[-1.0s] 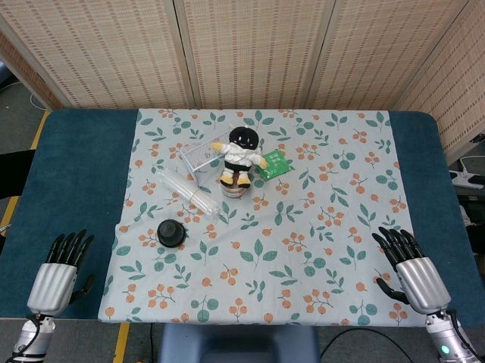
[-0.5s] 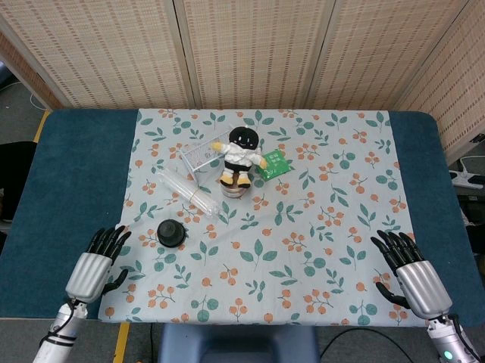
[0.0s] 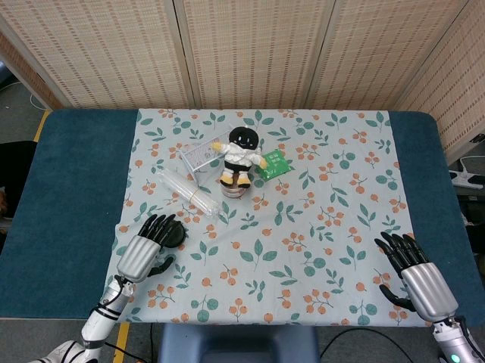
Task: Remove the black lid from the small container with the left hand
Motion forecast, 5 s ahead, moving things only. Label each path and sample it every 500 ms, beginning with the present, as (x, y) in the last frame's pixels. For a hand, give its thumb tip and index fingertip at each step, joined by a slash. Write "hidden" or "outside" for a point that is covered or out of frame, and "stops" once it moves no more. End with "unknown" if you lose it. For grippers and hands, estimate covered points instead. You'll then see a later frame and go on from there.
black domed lid: (171, 233) (171, 233) (171, 232) (171, 230) (167, 227) (141, 201) (136, 199) (136, 203) (168, 231) (171, 238) (172, 242)
round black container base with dice: (172, 234) (172, 234) (172, 233) (171, 231) (169, 228) (147, 200) (136, 197) (143, 206) (169, 233) (172, 239) (174, 243)
left robot hand: (172, 258)/(180, 222) (174, 255)/(185, 222) (173, 251)/(183, 218) (172, 246)/(180, 213) (171, 241)/(173, 207) (140, 211)/(133, 184) (152, 211)/(127, 200) (144, 219)/(136, 182) (167, 247)/(180, 217) (170, 253)/(182, 220) (173, 267)/(186, 231)

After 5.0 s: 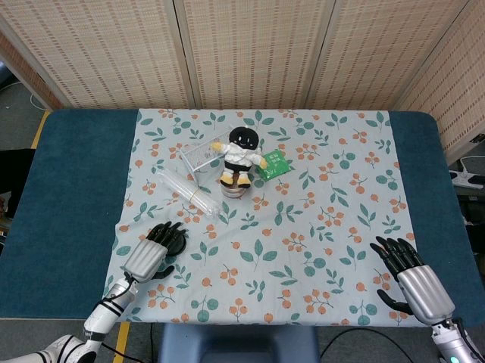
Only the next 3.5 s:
black domed lid: (172, 242) (172, 242) (172, 242) (173, 242) (163, 235) (141, 228) (132, 232) (132, 232)
left robot hand: (173, 267)/(186, 231) (171, 258)/(181, 217) (173, 257)/(181, 228) (171, 258)/(178, 230) (162, 251)/(168, 223) (142, 242)/(146, 213) (130, 247)/(133, 212) (130, 249)/(129, 212)

